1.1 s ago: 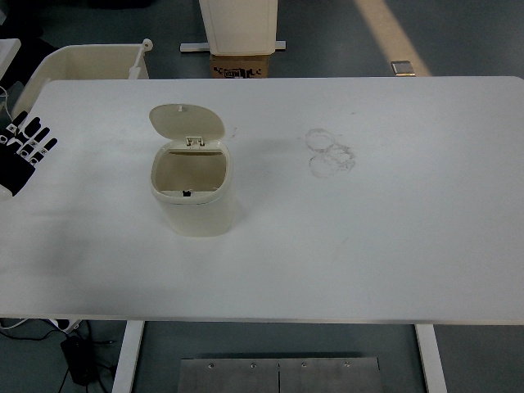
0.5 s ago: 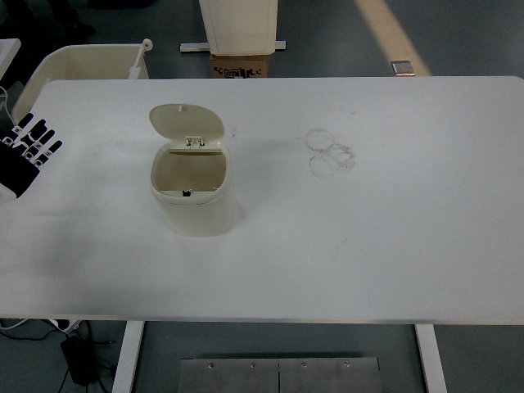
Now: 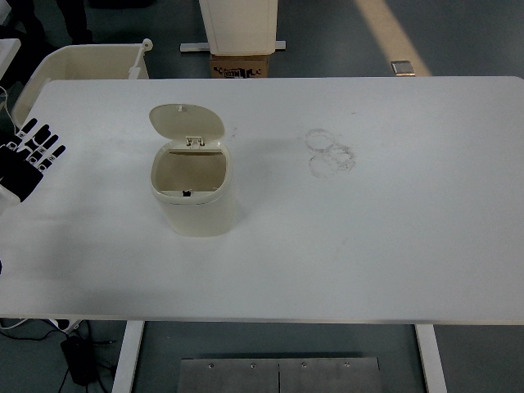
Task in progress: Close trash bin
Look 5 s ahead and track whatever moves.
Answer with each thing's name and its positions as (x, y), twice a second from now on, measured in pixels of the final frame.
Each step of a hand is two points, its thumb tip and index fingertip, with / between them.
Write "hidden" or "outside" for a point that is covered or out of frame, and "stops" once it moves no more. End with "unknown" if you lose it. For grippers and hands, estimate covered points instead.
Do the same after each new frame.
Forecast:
small cream trash bin with hinged lid: (192, 174) (192, 174) (192, 174) (192, 174) (192, 174) (192, 174) (193, 176) (193, 180) (194, 186) stops
black and white robot hand: (49, 133)/(64, 147) (47, 132)/(61, 146) (43, 125)/(57, 139) (20, 85)/(34, 80) (68, 40)/(67, 31) (143, 55)/(138, 41) (179, 119)/(175, 98) (193, 171)/(191, 146) (189, 193)/(187, 170) (188, 199)/(186, 176) (189, 187)/(186, 162)

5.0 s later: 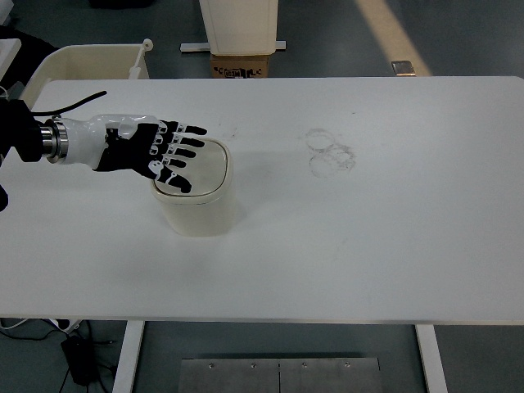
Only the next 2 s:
black and white robot hand: (189, 190)/(186, 165) (178, 118)/(178, 98) (118, 17)/(125, 26) (45, 63)/(60, 54) (23, 100)/(38, 90)

